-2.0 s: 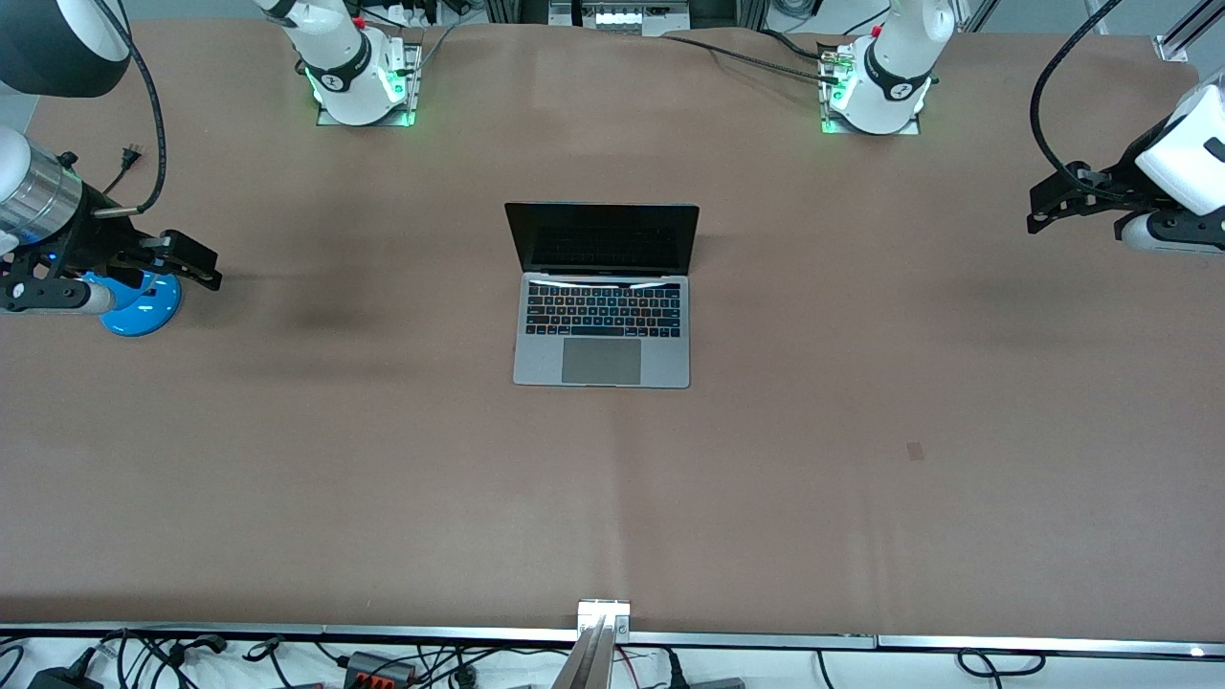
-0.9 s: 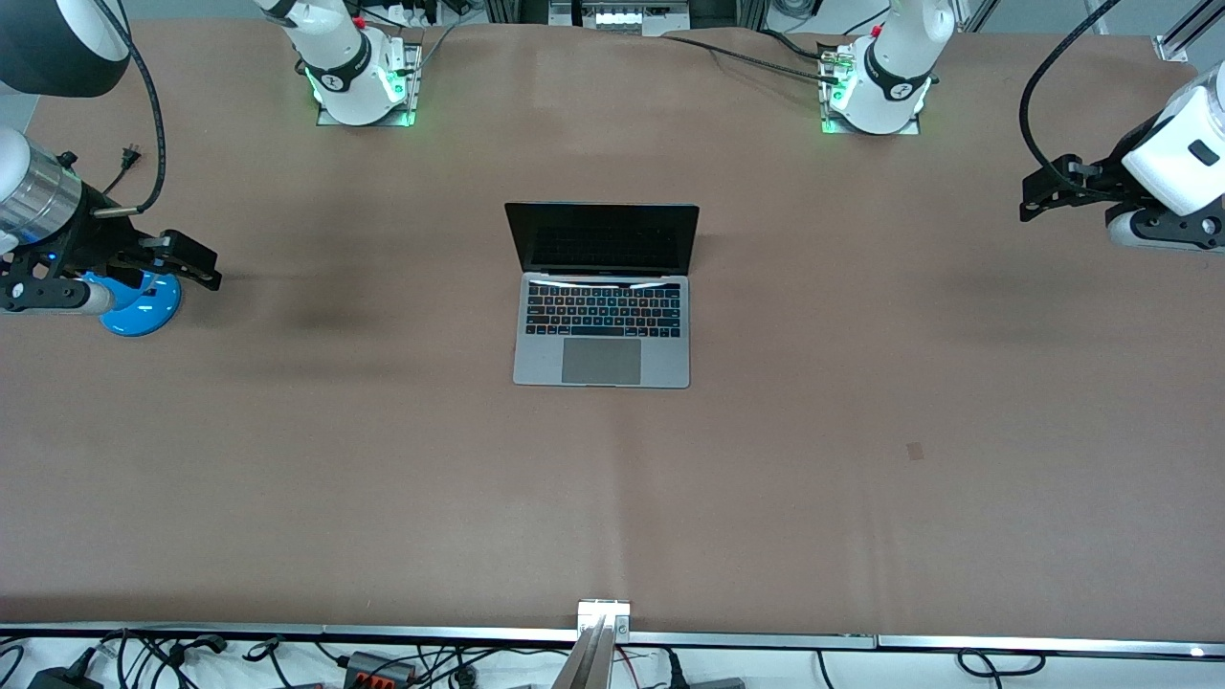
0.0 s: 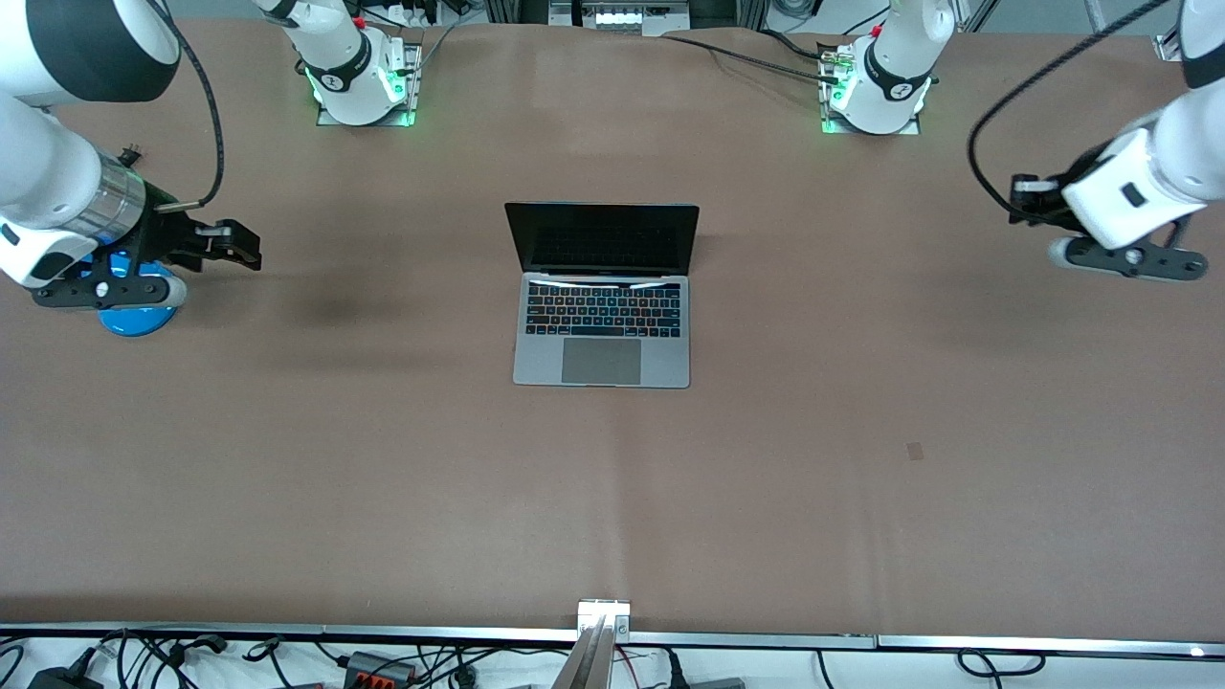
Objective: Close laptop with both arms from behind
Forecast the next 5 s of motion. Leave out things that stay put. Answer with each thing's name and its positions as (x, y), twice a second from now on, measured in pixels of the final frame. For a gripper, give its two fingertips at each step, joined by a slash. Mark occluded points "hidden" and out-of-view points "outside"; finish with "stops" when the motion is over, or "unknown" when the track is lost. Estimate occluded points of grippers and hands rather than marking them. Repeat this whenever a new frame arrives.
silver laptop: (603, 295) (603, 295) (603, 295) (603, 295) (603, 295) (603, 295) (603, 296) (603, 302) (603, 316) (601, 331) (601, 329)
robot's left gripper: (1010, 216)/(1029, 219) (966, 155)/(967, 156) (846, 138)/(847, 138) (753, 139)/(753, 139) (703, 141)/(704, 141) (673, 163)/(673, 163) (669, 202)/(669, 203) (670, 231)/(671, 232) (667, 253)/(667, 253) (668, 284)/(668, 284) (675, 320)/(676, 320)
robot's right gripper: (199, 265)/(257, 263) (287, 246)/(290, 246) (387, 214)/(388, 214) (450, 172)/(451, 172) (507, 161)/(507, 161) (525, 176)/(525, 176) (533, 201)/(533, 201) (540, 213)/(540, 213) (537, 238)/(537, 238) (540, 260)/(540, 260) (540, 285)/(540, 285)

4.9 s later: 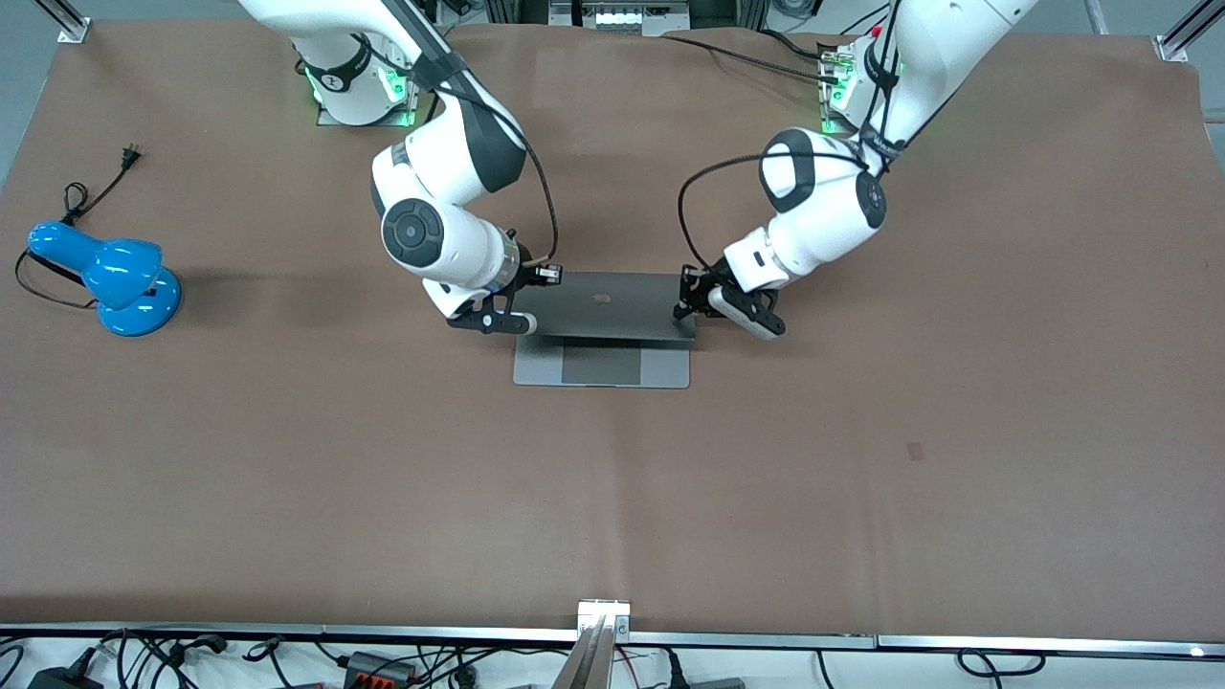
robot's left gripper: (674, 314)/(674, 315) (676, 337)/(677, 337) (672, 349)/(673, 350) (670, 353)/(671, 354) (671, 354)/(671, 354) (673, 347)/(673, 347) (710, 326)/(711, 327) (800, 314)/(800, 314) (887, 302)/(889, 304) (934, 249)/(970, 260) (980, 222)/(1062, 235)
robot's right gripper: (541, 281)/(541, 281) (535, 303)/(535, 303) (541, 320)/(542, 320) (541, 325)/(542, 325) (544, 335)/(544, 335) (514, 349)/(515, 349) (451, 331)/(452, 331) (348, 297)/(349, 297) (203, 262)/(224, 260) (143, 284)/(216, 280) (131, 263)/(211, 256)

